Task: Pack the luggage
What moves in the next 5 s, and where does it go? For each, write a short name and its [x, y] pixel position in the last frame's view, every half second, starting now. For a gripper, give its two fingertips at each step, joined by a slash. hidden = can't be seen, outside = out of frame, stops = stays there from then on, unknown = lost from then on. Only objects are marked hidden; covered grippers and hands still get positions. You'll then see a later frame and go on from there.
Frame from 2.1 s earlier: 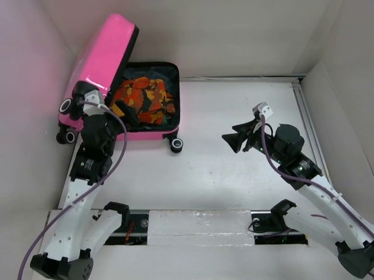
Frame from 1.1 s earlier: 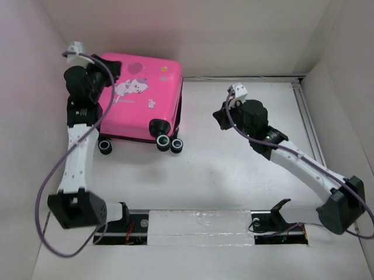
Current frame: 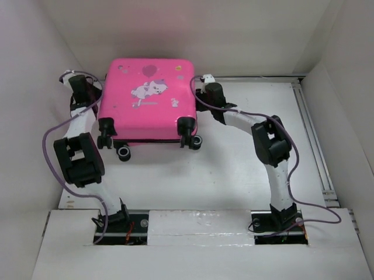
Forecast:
pink suitcase: [150, 104] [164, 107] [164, 107] [169, 107] [195, 110] [202, 115] [201, 115] [194, 112] [197, 110] [204, 113] [210, 119]
robot's left gripper: [102, 92]/[103, 90] [200, 114]/[202, 113] [126, 77]/[128, 75] [118, 114]/[119, 112] [156, 133]/[157, 132] [148, 103]/[158, 96] [135, 76]/[139, 71] [143, 101]/[145, 98] [147, 127]/[149, 125] [174, 154]/[178, 152] [153, 127]/[163, 121]
robot's right gripper: [193, 104]/[196, 104] [244, 94]/[249, 95] [235, 103]/[235, 103] [224, 105]/[224, 105] [233, 87]/[235, 87] [253, 64]/[264, 63] [260, 134]/[260, 134] [242, 119]/[242, 119] [235, 91]/[235, 91] [231, 72]/[242, 70] [249, 59]/[252, 58]

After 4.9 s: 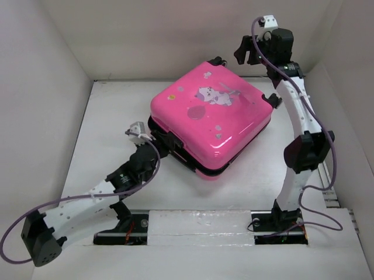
pink suitcase: [210, 119] [210, 119] [204, 117] [195, 111] [185, 112] [185, 112] [185, 112] [182, 108] [178, 105] stops
robot's left gripper: [162, 139]/[172, 135] [129, 95]/[136, 86] [145, 118]/[150, 111] [140, 124]/[143, 117] [137, 90]/[141, 83] [184, 129]/[185, 129] [184, 175]/[186, 174] [165, 159]/[166, 158] [158, 150]/[161, 149] [171, 145]/[172, 145] [173, 146]/[176, 145]
robot's right gripper: [236, 54]/[251, 51] [276, 104]/[276, 104] [262, 115]/[262, 115] [245, 95]/[245, 95] [229, 88]/[237, 90] [238, 100]/[242, 101] [238, 113]/[239, 113] [227, 132]/[227, 132] [219, 141]/[221, 140] [226, 145]/[231, 143] [224, 138]/[228, 134]

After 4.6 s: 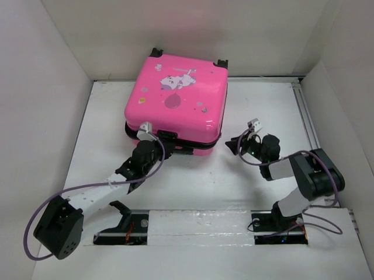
robot's left gripper: [172, 144]/[174, 143] [173, 147]/[176, 146] [174, 148]/[177, 147] [174, 148]/[177, 147] [174, 148]/[178, 147] [175, 147]/[177, 147] [174, 147]/[177, 147] [175, 147]/[177, 147] [176, 147]/[178, 147] [184, 146]/[186, 146] [190, 144]/[191, 144]
robot's right gripper: [225, 142]/[231, 139] [223, 133]/[227, 129] [222, 127]/[226, 120] [221, 131]/[225, 126] [222, 132]/[226, 128] [221, 136]/[225, 132] [218, 136]/[222, 131] [218, 131]/[220, 128] [218, 133]/[218, 133] [217, 140]/[217, 140] [204, 151]/[204, 151]

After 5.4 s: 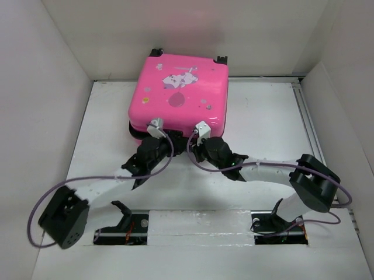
pink suitcase: [179, 103] [179, 103] [184, 104] [209, 105] [214, 106] [215, 110] [215, 111] [215, 111] [212, 110] [200, 107] [193, 104]
robot's left gripper: [182, 141]/[187, 140] [123, 123]/[127, 118] [127, 129]/[128, 128] [163, 136]/[164, 135] [183, 154]/[184, 153] [156, 126]/[165, 120] [150, 76]/[160, 63] [163, 78]/[171, 66] [169, 72]/[170, 68] [146, 84]/[147, 78] [137, 101]/[138, 95]
robot's right gripper: [190, 147]/[190, 147] [195, 148]/[195, 148] [194, 149]/[194, 149] [189, 148]/[189, 148] [182, 155]/[182, 155] [191, 165]/[191, 165] [194, 183]/[194, 183] [215, 166]/[220, 163] [232, 149]/[236, 147] [231, 135]/[234, 134] [237, 126]/[242, 125]

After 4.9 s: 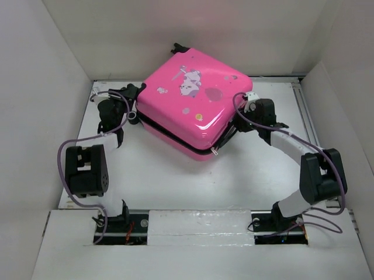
pink suitcase: [192, 103] [196, 107] [193, 107] [179, 101] [186, 101] [186, 101] [186, 101] [176, 100] stops
robot's left gripper: [136, 94]/[137, 88] [139, 110]/[142, 105] [141, 115]/[143, 111] [128, 116]/[129, 114] [140, 120]/[141, 119] [141, 120]/[142, 120] [141, 117]/[142, 116] [127, 111]/[127, 110] [128, 107]/[128, 106] [135, 121]/[137, 119] [169, 116]/[173, 115]
robot's right gripper: [234, 124]/[237, 123] [243, 127]/[250, 125] [233, 153]/[242, 150] [219, 135]/[226, 132] [229, 137]/[237, 133] [251, 126]/[252, 126] [232, 124]/[232, 124] [214, 136]/[214, 136] [202, 145]/[204, 144] [230, 130]/[232, 129] [230, 126]/[233, 126]

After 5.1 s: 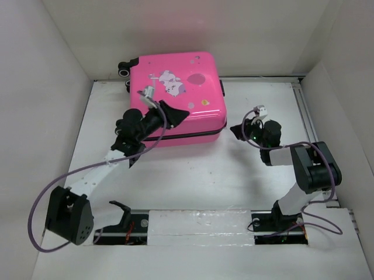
robot's left gripper: [184, 112]/[189, 112] [213, 133]/[219, 136] [203, 141]/[208, 142] [203, 143]/[207, 144] [206, 138]/[210, 138] [208, 135]/[211, 136] [166, 125]/[180, 122] [99, 130]/[100, 110] [115, 119]/[115, 103] [119, 111]/[118, 98] [119, 111]/[117, 101]
robot's right gripper: [230, 127]/[234, 126] [226, 128]/[231, 124] [224, 124]/[226, 121] [225, 125]/[225, 125] [228, 129]/[228, 129] [212, 134]/[212, 134] [212, 137]/[212, 137] [212, 140]/[212, 140] [208, 149]/[208, 149] [210, 144]/[216, 140] [207, 140]/[213, 134]

